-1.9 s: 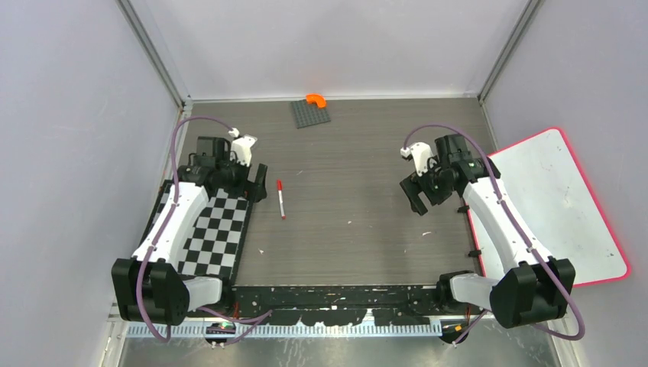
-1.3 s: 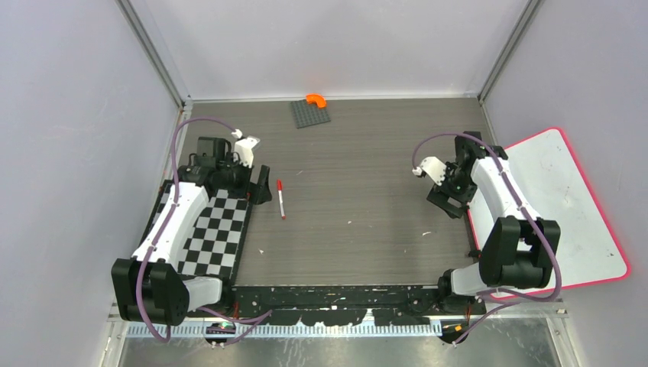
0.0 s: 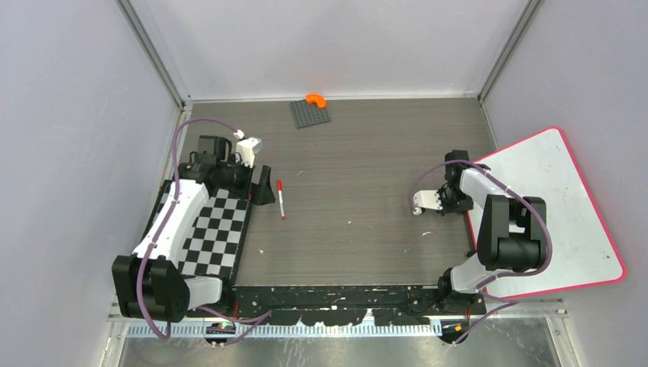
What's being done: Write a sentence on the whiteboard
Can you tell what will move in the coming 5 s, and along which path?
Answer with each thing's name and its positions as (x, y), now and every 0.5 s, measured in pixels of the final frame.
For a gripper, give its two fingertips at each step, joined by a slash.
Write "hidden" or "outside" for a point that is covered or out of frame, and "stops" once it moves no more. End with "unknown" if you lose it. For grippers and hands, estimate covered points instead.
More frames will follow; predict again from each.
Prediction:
red-framed whiteboard: (537, 216) (496, 180) (447, 152) (447, 151) (447, 151) (447, 151) (447, 151) (445, 149) (415, 139) (401, 136) (400, 136)
robot's left gripper: (252, 190)/(275, 199) (251, 190)/(274, 198) (251, 189)/(274, 198) (251, 189)/(273, 198) (272, 171)/(295, 181) (368, 166)/(383, 176) (388, 183)/(398, 189) (394, 179)/(396, 180) (378, 178)/(381, 179) (367, 185)/(373, 186) (367, 190)/(394, 197)
robot's right gripper: (462, 208)/(462, 208) (429, 196)/(427, 194) (394, 185)/(388, 181) (401, 194)/(384, 181) (404, 156)/(422, 134) (454, 153)/(483, 159) (454, 152)/(480, 163) (451, 152)/(477, 165) (446, 161)/(471, 173) (439, 181)/(463, 188) (440, 190)/(459, 194)

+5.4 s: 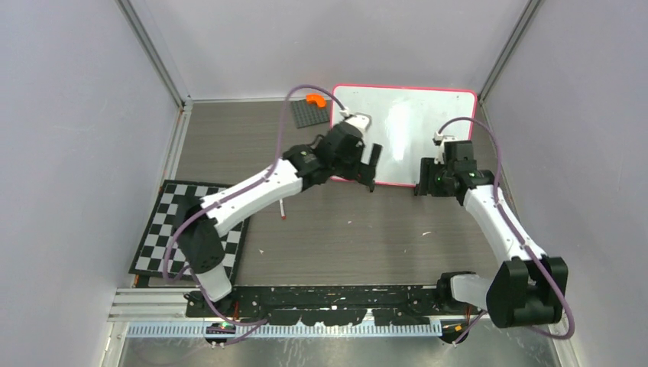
red-framed whiteboard: (400, 136) (400, 136) (399, 137) (390, 142) (380, 153) (375, 160) (370, 168) stops
white marker pen: (281, 201) (281, 201) (281, 201) (281, 201) (281, 201) (281, 201) (281, 201) (277, 198) (251, 167) (246, 135) (259, 118)
red marker cap: hidden (279, 186) (279, 186) (279, 186) (279, 186) (279, 186) hidden hidden hidden (234, 115) (244, 97)
robot's left gripper: (344, 163)/(374, 173) (267, 138)/(299, 139) (261, 146)/(292, 146) (253, 151)/(283, 153) (250, 157)/(279, 160) (253, 182)/(276, 180) (267, 194)/(284, 193) (275, 194)/(281, 193) (268, 178)/(269, 178) (237, 120)/(237, 119) (257, 107)/(257, 107)
robot's right gripper: (420, 189)/(437, 190) (410, 188)/(423, 188) (416, 190)/(417, 190) (412, 194)/(415, 194) (409, 201)/(412, 201) (408, 207)/(411, 206) (408, 211)/(411, 210) (402, 216)/(418, 207) (391, 174)/(410, 164) (336, 125)/(352, 119) (268, 149)/(279, 143)

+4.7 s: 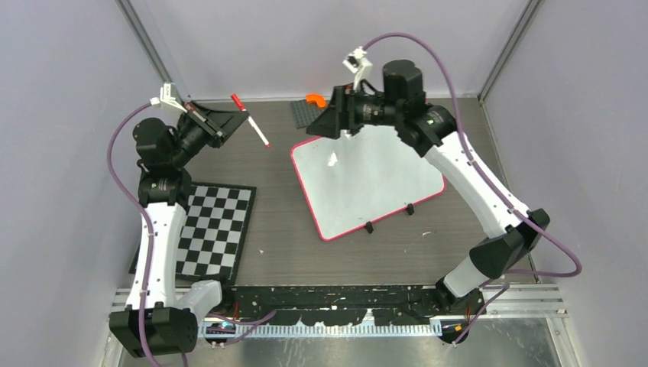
white marker pen: (252, 123) (263, 116) (274, 125) (319, 159) (335, 207) (337, 210) (338, 213) (341, 185) (341, 151) (346, 152) (351, 155)
red marker cap: (238, 102) (248, 94) (260, 107) (304, 145) (319, 197) (320, 199) (321, 203) (322, 182) (316, 152) (321, 154) (325, 156)
robot's left gripper: (246, 113)/(246, 112) (258, 106)/(258, 106) (266, 122)/(268, 115) (282, 144)/(286, 152) (321, 190)/(319, 209) (327, 204)/(326, 211) (326, 204)/(325, 210) (326, 186)/(327, 188) (321, 153)/(321, 153) (326, 156)/(326, 156) (332, 159)/(332, 159)
robot's right gripper: (307, 131)/(321, 125) (263, 151)/(271, 146) (278, 154)/(280, 153) (338, 202)/(338, 200) (351, 235)/(351, 234) (353, 239)/(352, 238) (354, 240)/(353, 239) (351, 198)/(358, 190) (352, 164)/(359, 162) (348, 157)/(352, 157) (343, 157)/(345, 157)

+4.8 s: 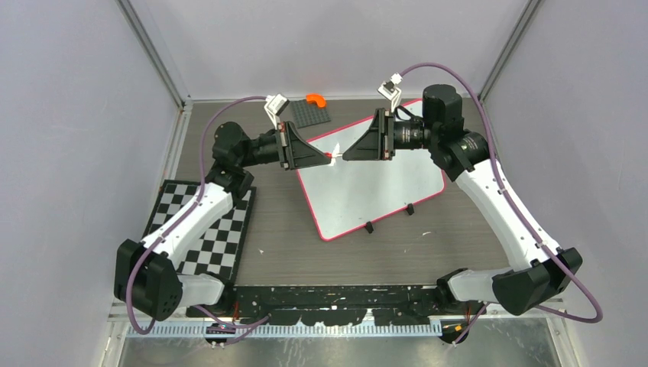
white marker pen: (350, 154) (352, 157) (353, 159) (353, 159) (353, 160) (353, 161) (374, 156) (410, 172) (434, 187) (435, 192) (431, 193)
red marker cap: (324, 155) (327, 157) (327, 159) (327, 159) (327, 160) (327, 162) (287, 149) hidden hidden hidden hidden
robot's left gripper: (331, 158)/(331, 158) (334, 160)/(333, 161) (334, 163)/(334, 163) (334, 164)/(334, 164) (334, 165)/(334, 165) (334, 166)/(333, 166) (292, 149)/(292, 148) (257, 171)/(260, 171) (259, 214)/(261, 215) (264, 211)/(267, 213) (259, 209)/(272, 215)
robot's right gripper: (343, 157)/(346, 157) (343, 159)/(344, 159) (343, 161)/(344, 161) (343, 162)/(345, 162) (343, 163)/(345, 163) (344, 165)/(345, 165) (372, 153)/(373, 153) (410, 177)/(413, 176) (430, 189)/(433, 187) (428, 195)/(431, 193) (426, 196)/(429, 194)

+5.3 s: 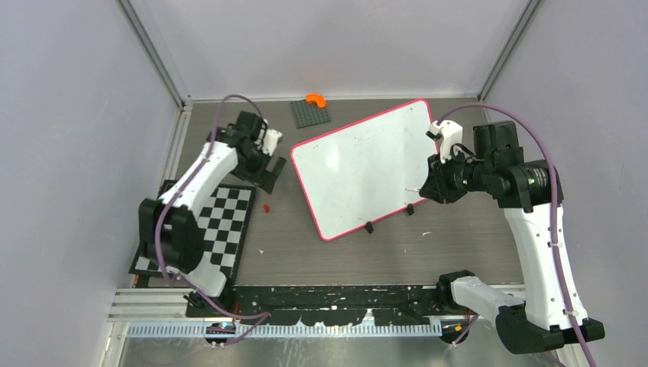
red-framed whiteboard: (370, 169) (370, 169) (370, 169) (370, 169) (371, 169) (376, 173) (388, 185) stops
white marker pen: (427, 191) (408, 170) (388, 167) (385, 168) (385, 170) (386, 175) (387, 185) (376, 183) (360, 181) (352, 183) (348, 182)
robot's left gripper: (244, 179)/(270, 191) (240, 153)/(268, 161) (265, 174)/(285, 182) (281, 168)/(294, 171) (310, 153)/(311, 153) (320, 157)/(320, 157) (330, 173)/(331, 173) (315, 169)/(320, 172) (317, 174)/(319, 175) (318, 173)/(320, 174) (318, 168)/(319, 169)
robot's right gripper: (422, 192)/(425, 190) (403, 170)/(406, 168) (381, 167)/(383, 165) (372, 163)/(374, 162) (377, 168)/(379, 166) (383, 176)/(385, 174) (385, 189)/(387, 187) (376, 188)/(378, 186) (354, 181)/(356, 178) (347, 185)/(349, 182) (345, 182)/(347, 180)

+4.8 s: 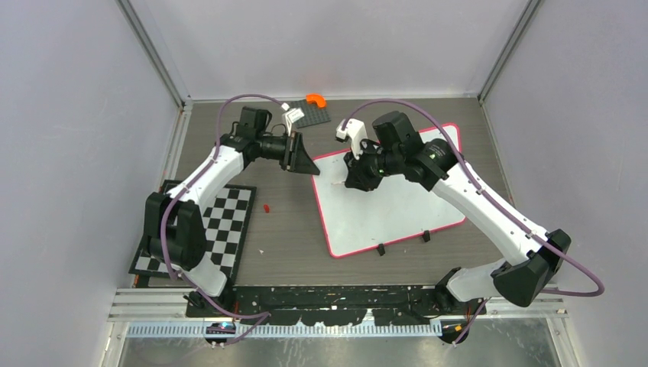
white marker pen: (350, 181) (345, 182) (340, 183) (337, 177) (337, 169) (340, 169) (343, 169) (345, 170) stops
robot's right gripper: (347, 184)/(348, 181) (340, 184)/(342, 181) (336, 186)/(338, 183) (335, 176)/(337, 174) (335, 169)/(337, 166) (339, 177)/(341, 175) (341, 176)/(342, 173) (341, 167)/(343, 165) (346, 180)/(348, 177) (349, 175)/(351, 173) (348, 173)/(350, 170)

